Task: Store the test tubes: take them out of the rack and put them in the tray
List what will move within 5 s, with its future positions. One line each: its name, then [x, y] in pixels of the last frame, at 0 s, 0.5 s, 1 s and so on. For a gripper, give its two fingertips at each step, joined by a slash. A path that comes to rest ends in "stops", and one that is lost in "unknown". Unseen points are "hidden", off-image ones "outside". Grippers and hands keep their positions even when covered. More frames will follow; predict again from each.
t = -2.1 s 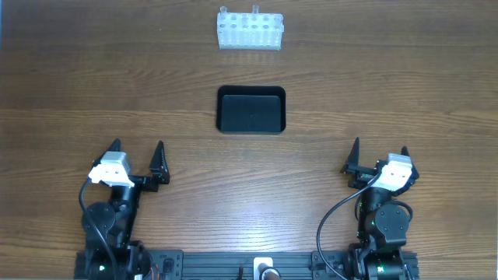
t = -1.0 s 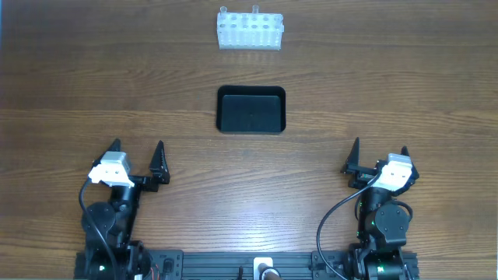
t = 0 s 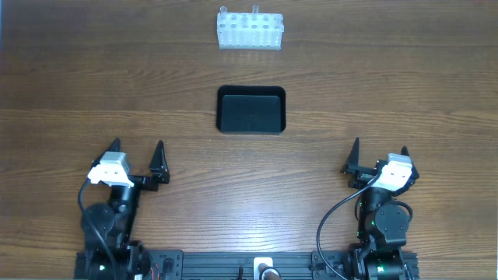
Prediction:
left gripper: [117, 138]/[161, 140] [118, 75]/[174, 76] [157, 21]/[204, 21] [191, 5]/[227, 5] [206, 10]/[236, 10] [214, 14]/[233, 14] [220, 14]/[229, 14] [221, 15]/[230, 15] [221, 16]/[230, 16] [219, 9]/[229, 9] [214, 3]/[225, 3]

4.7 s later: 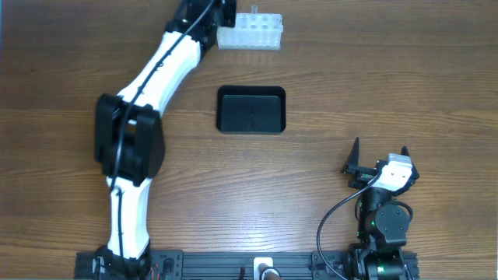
clear test tube: hidden hidden hidden [227, 99] [226, 112] [231, 112] [228, 113] stops
left gripper: [219, 6]/[228, 6] [212, 2]/[223, 2] [219, 50]/[229, 50] [224, 89]/[233, 89] [219, 101]/[237, 101] [231, 29]/[255, 29] [237, 19]/[258, 19] [242, 22]/[253, 22] [243, 22]/[252, 22] [242, 22]/[251, 22] [241, 19]/[250, 19]

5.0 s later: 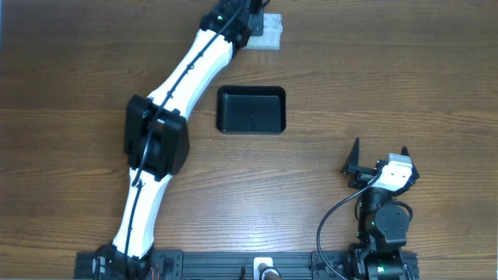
clear test tube: hidden hidden [237, 93] [236, 105] [233, 112] stops
left gripper: [241, 19]/[250, 19] [237, 54]/[245, 54] [233, 85]/[242, 85] [233, 95]/[242, 95] [230, 92]/[248, 92] [104, 55]/[164, 55] [81, 84]/[143, 85] [112, 132]/[160, 135] [119, 139]/[164, 142] stops
right gripper: [357, 138]/[405, 146] [357, 138]/[405, 146] [357, 138]/[405, 146] [357, 138]/[405, 146] [357, 138]/[405, 146] [357, 138]/[405, 146] [357, 138]/[405, 146] [357, 138]/[405, 146] [360, 138]/[408, 147] [368, 138]/[416, 150] [376, 138]/[425, 152]

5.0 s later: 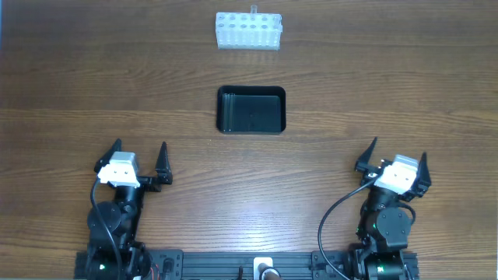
right gripper: [376, 138]/[425, 152] [321, 84]/[373, 88] [257, 35]/[309, 31] [239, 22]/[286, 19] [228, 11]/[268, 9] [240, 11]/[265, 10] [247, 11]/[261, 11] stops

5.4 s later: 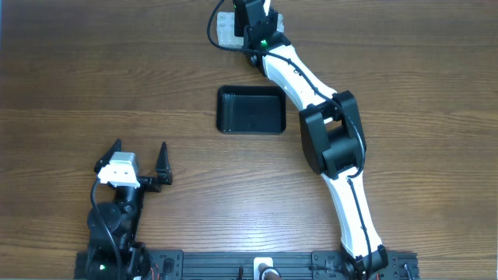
clear test tube: hidden hidden hidden [258, 87] [247, 107] [245, 111] [246, 113] stops
right gripper: [251, 13]/[259, 13] [253, 2]/[261, 2] [258, 5]/[268, 5] [254, 78]/[262, 78] [243, 96]/[251, 96] [237, 101]/[254, 101] [252, 54]/[274, 54] [265, 18]/[291, 18] [268, 21]/[289, 21] [274, 22]/[285, 22] [275, 22]/[284, 22]

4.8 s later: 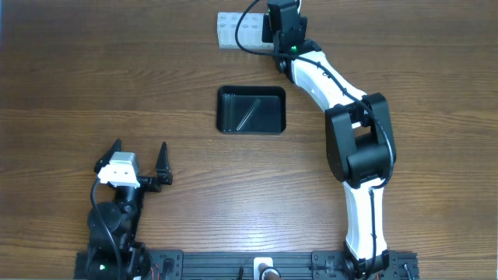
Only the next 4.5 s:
clear test tube: [248, 114] [248, 114] [248, 114] [248, 114] [248, 114] [249, 115] [256, 119] [263, 123] stops
clear test tube: hidden hidden hidden hidden [254, 84] [247, 96] [240, 108] [238, 112] stops
right gripper: [275, 22]/[284, 22] [275, 22]/[283, 22] [274, 20]/[282, 20] [271, 8]/[280, 8] [258, 47]/[267, 47] [244, 86]/[252, 86] [235, 98]/[249, 98] [253, 107]/[276, 109] [306, 119]/[343, 124] [358, 131]/[410, 139]

